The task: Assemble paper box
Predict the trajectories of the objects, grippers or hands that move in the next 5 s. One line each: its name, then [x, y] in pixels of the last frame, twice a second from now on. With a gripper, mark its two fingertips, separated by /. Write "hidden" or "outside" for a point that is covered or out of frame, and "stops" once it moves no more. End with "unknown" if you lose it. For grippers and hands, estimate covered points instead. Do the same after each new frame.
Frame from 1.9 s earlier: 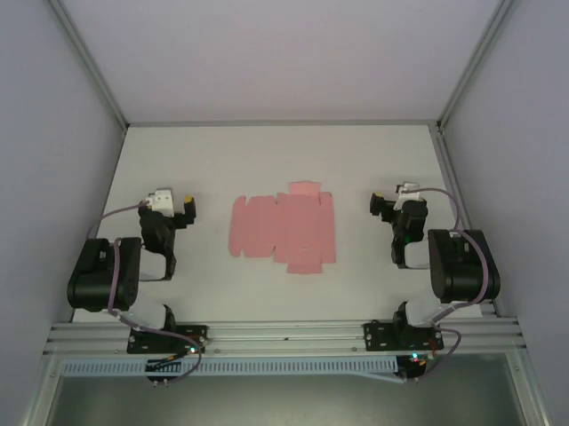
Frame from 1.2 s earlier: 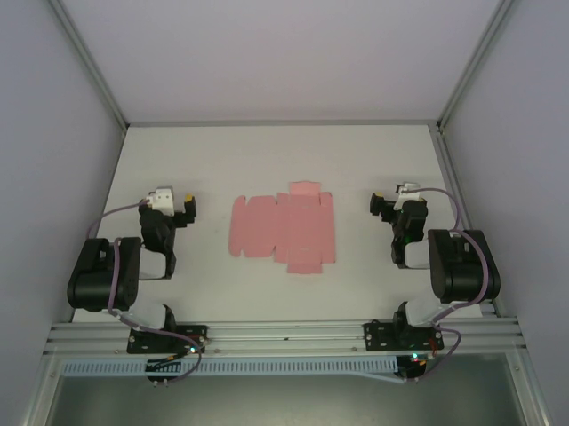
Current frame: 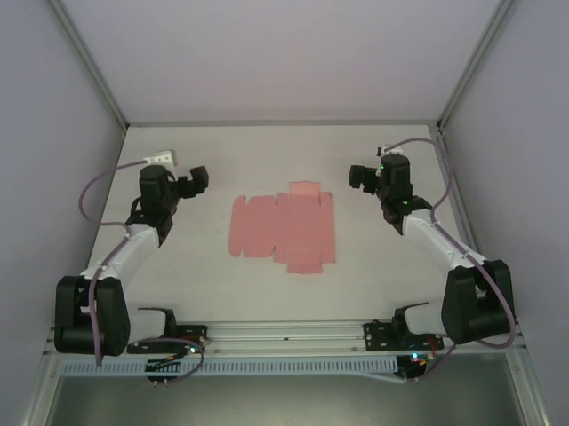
pink paper box: [286, 227] [286, 227] [288, 226] [290, 226] [291, 225] [293, 217] [292, 217] [291, 215] [293, 193] [303, 164] [303, 148]
robot's left gripper: [170, 172]/[199, 166] [204, 208]/[229, 198] [217, 223]/[241, 213] [231, 241]/[254, 230] [235, 242]/[256, 231] [240, 220]/[256, 213] [247, 214]/[257, 211] [253, 199]/[253, 199] [257, 180]/[257, 180] [255, 159]/[255, 159] [247, 148]/[248, 149]
robot's right gripper: [359, 166]/[390, 169] [316, 200]/[333, 201] [314, 208]/[325, 209] [320, 207]/[330, 209] [321, 207]/[330, 209] [321, 207]/[329, 209] [321, 207]/[328, 209] [321, 207]/[329, 208] [329, 187]/[349, 191] [332, 190]/[345, 191] [333, 179]/[334, 178]

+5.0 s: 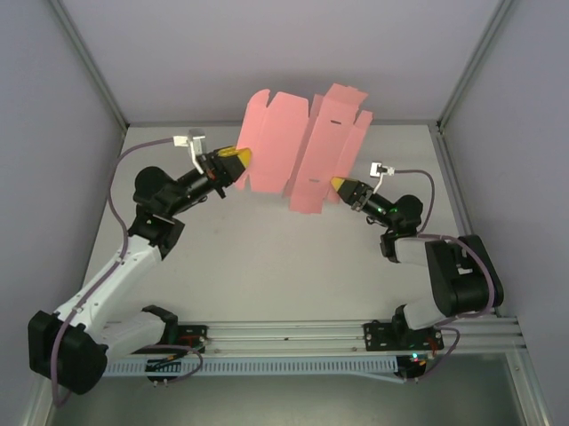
pink paper box: [303, 148] [294, 148] [284, 213] [285, 222] [286, 232] [283, 229] [281, 230] [278, 229] [279, 227] [280, 223] [279, 219]
robot's left gripper: [247, 148]/[247, 148] [230, 158]/[242, 161] [186, 208]/[215, 199] [190, 207]/[221, 198] [211, 190]/[240, 185] [225, 186]/[253, 186] [238, 188]/[265, 190] [243, 189]/[272, 186] [240, 196]/[268, 188] [201, 209]/[228, 200] [221, 200]/[244, 194]
robot's right gripper: [333, 179]/[334, 178] [328, 180]/[328, 180] [328, 215]/[328, 215] [325, 207]/[325, 207] [321, 204]/[321, 203] [320, 199]/[321, 198] [318, 200]/[318, 199] [318, 205]/[319, 204] [318, 205]/[318, 204] [321, 200]/[321, 199] [322, 199]/[322, 199]

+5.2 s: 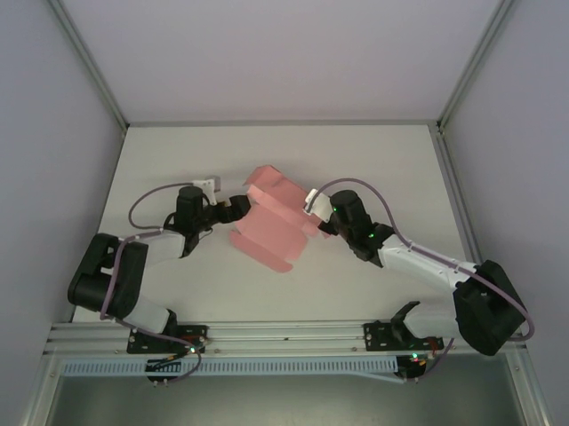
pink paper box: [278, 217] [280, 220] [281, 222] [284, 226] [288, 232] stops
robot's left gripper: [229, 200]/[249, 197] [250, 193]/[256, 194] [259, 197]/[259, 197] [281, 207]/[281, 207] [273, 211]/[287, 217] [230, 207]/[260, 212] [186, 187]/[214, 177] [228, 178]/[253, 178] [253, 187]/[263, 190] [262, 194]/[270, 197] [244, 194]/[260, 197]

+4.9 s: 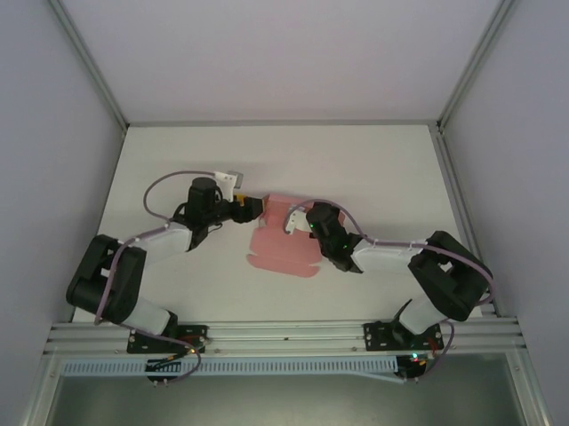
robot's left gripper: [249, 196]/[264, 199] [228, 201]/[238, 201] [263, 205]/[271, 210] [261, 210]/[271, 216] [263, 215]/[274, 223] [263, 209]/[276, 217] [267, 205]/[274, 209] [267, 203]/[268, 203] [264, 200]/[266, 200] [255, 202]/[265, 201] [253, 200]/[266, 201]

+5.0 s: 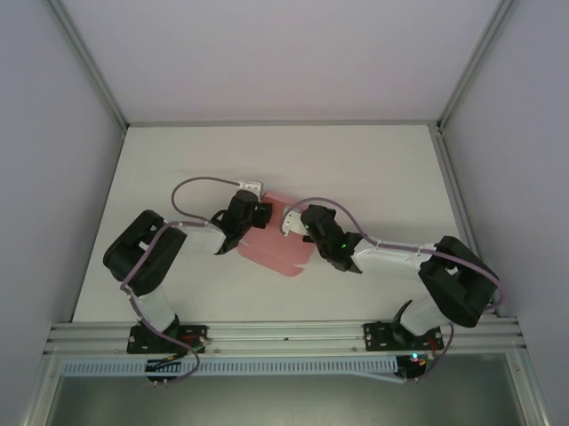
pink paper box: [284, 232] [285, 228] [287, 225] [290, 226] [291, 234] [291, 235] [291, 230] [290, 226] [288, 222] [286, 217] [286, 215]
robot's left gripper: [253, 200]/[266, 201] [262, 197]/[271, 198] [268, 197]/[268, 197] [270, 201]/[270, 201] [277, 205]/[277, 205] [276, 205]/[279, 207] [275, 200]/[280, 202] [272, 198]/[272, 198] [252, 191]/[252, 191] [256, 190]/[256, 190] [260, 192]/[260, 192]
robot's right gripper: [310, 207]/[310, 206] [312, 206]/[312, 206] [311, 216]/[317, 202] [312, 162]/[345, 147] [292, 188]/[315, 182] [284, 198]/[305, 193] [285, 197]/[304, 191] [286, 193]/[307, 187] [327, 169]/[359, 164] [315, 189]/[344, 183] [305, 189]/[330, 186]

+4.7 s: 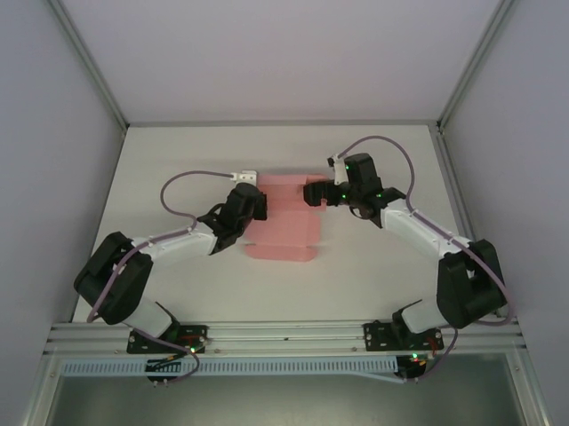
robot's right gripper: [306, 188]/[333, 183] [315, 186]/[343, 184] [336, 213]/[366, 213] [330, 196]/[360, 194] [311, 196]/[339, 191] [307, 196]/[336, 190] [335, 190]/[367, 185] [368, 183]/[399, 188] [331, 192]/[353, 189] [313, 197]/[330, 187] [295, 205]/[309, 194]

